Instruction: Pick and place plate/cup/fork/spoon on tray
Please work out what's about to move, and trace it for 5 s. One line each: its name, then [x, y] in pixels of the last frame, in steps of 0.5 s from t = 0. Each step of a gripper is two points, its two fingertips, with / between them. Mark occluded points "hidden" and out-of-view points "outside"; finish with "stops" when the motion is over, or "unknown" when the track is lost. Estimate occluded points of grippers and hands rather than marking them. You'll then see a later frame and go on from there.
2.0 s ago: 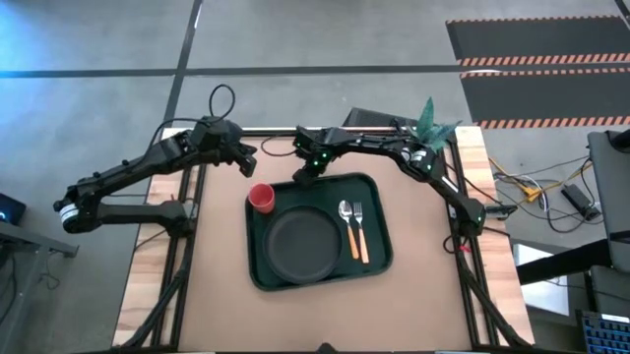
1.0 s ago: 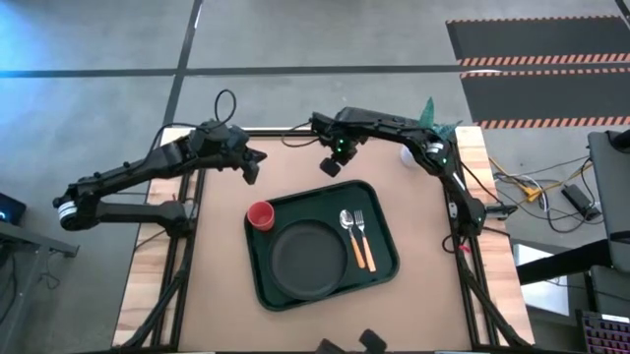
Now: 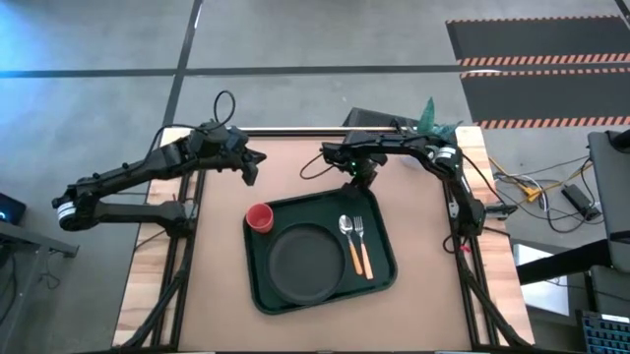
dark green tray: [319, 250] [319, 250] [319, 250] [320, 251] [320, 258] [319, 265] stops
black round plate: [306, 264] [306, 264] [306, 264] [306, 265] [304, 272] [302, 278] stops
spoon with orange handle: [351, 244] [351, 244] [351, 244] [352, 246] [352, 255] [351, 264] stops
fork with orange handle: [363, 247] [363, 247] [363, 247] [364, 250] [364, 260] [363, 269] stops
robot's right gripper: [367, 187]/[367, 187] [354, 180]/[354, 180] [341, 173]/[341, 173] [343, 182]/[343, 182] [350, 196]/[350, 196] [349, 197]/[349, 197] [323, 200]/[323, 200] [320, 215]/[320, 215] [309, 219]/[309, 219] stops

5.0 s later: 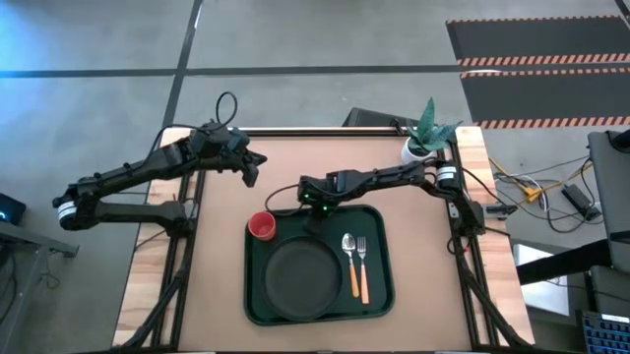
dark green tray: [319, 265] [319, 261] [317, 245] [317, 238] [317, 238] [317, 238] [319, 236] stops
black round plate: [302, 278] [302, 275] [302, 257] [302, 249] [302, 249] [302, 249] [304, 246] stops
red cup: [262, 225] [263, 221] [266, 205] [268, 197] stops
spoon with orange handle: [351, 264] [351, 261] [350, 247] [350, 241] [350, 241] [350, 241] [352, 237] stops
fork with orange handle: [363, 269] [363, 266] [361, 253] [361, 247] [361, 247] [361, 247] [363, 243] stops
robot's left gripper: [266, 157]/[266, 157] [266, 157]/[266, 157] [266, 157]/[266, 157] [266, 157]/[266, 157] [266, 157]/[266, 157] [266, 157]/[266, 157] [266, 157]/[266, 157] [266, 157]/[266, 157] [265, 157]/[265, 157] [265, 159]/[265, 159] [246, 189]/[246, 189]
robot's right gripper: [310, 217]/[310, 217] [320, 212]/[320, 212] [324, 196]/[324, 196] [325, 191]/[325, 191] [327, 191]/[327, 191] [352, 193]/[352, 193] [359, 193]/[359, 193] [355, 187]/[355, 187] [344, 178]/[344, 178] [340, 172]/[341, 172] [341, 173]/[341, 173]

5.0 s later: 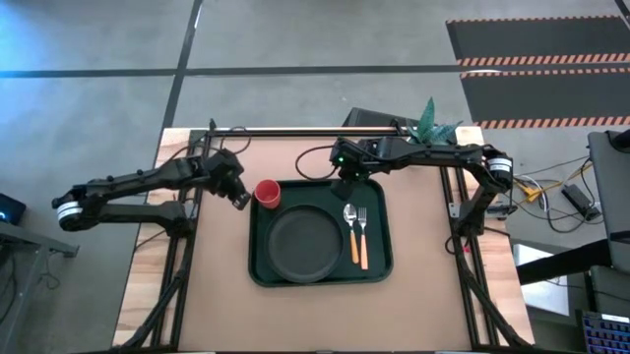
robot's left gripper: [246, 189]/[246, 189] [241, 210]/[241, 210] [244, 218]/[244, 218] [253, 213]/[253, 213] [253, 212]/[253, 212] [257, 208]/[257, 208] [254, 213]/[254, 213] [256, 213]/[256, 213] [252, 200]/[252, 200] [234, 171]/[234, 171] [221, 168]/[221, 168]
robot's right gripper: [341, 173]/[341, 173] [342, 168]/[342, 168] [345, 162]/[345, 162] [345, 162]/[345, 162] [345, 162]/[346, 162] [347, 158]/[347, 158] [365, 165]/[365, 165] [382, 182]/[382, 182] [367, 166]/[367, 166] [370, 144]/[370, 144] [371, 152]/[371, 152]

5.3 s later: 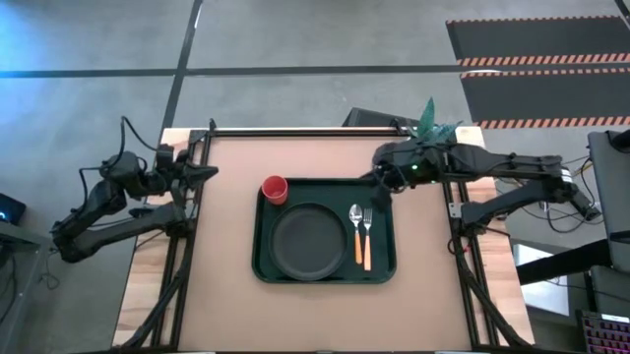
robot's right gripper: [358, 178]/[358, 178] [370, 196]/[370, 196] [364, 238]/[364, 238] [369, 269]/[369, 269] [367, 285]/[367, 284] [368, 277]/[368, 276] [370, 275]/[370, 275] [367, 274]/[367, 274] [368, 273]/[368, 273] [362, 280]/[362, 280] [363, 276]/[363, 276]

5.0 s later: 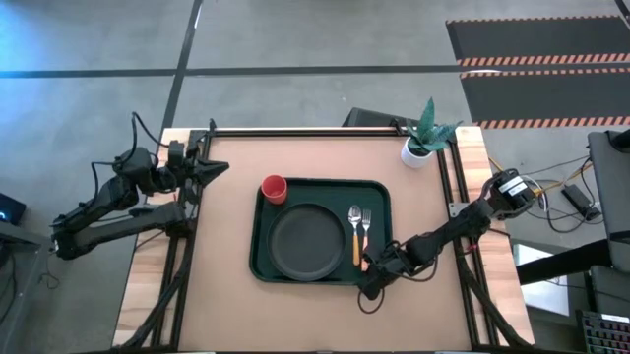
robot's left gripper: [232, 164]/[232, 164] [232, 164]/[232, 164] [232, 164]/[232, 164] [232, 164]/[232, 164] [229, 188]/[229, 188] [227, 211]/[227, 211] [239, 216]/[239, 216] [248, 217]/[248, 217] [252, 220]/[252, 220] [259, 220]/[259, 220] [261, 227]/[261, 227]
robot's right gripper: [363, 276]/[363, 276] [364, 274]/[364, 274] [365, 271]/[365, 271] [366, 268]/[366, 268] [367, 238]/[367, 238] [372, 231]/[372, 231] [372, 229]/[372, 229] [372, 227]/[372, 227] [372, 227]/[372, 227] [372, 228]/[372, 227] [400, 228]/[400, 228]

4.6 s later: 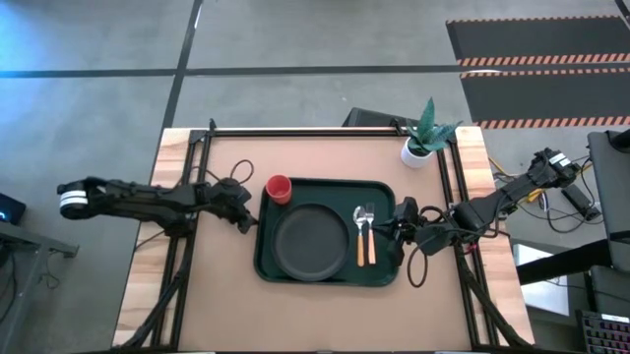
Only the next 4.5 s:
robot's right gripper: [372, 228]/[372, 227] [406, 230]/[406, 230] [400, 242]/[400, 242] [402, 241]/[402, 241] [394, 238]/[394, 238] [405, 235]/[405, 235] [398, 231]/[398, 231] [394, 223]/[394, 223] [396, 218]/[396, 218] [382, 202]/[382, 202]

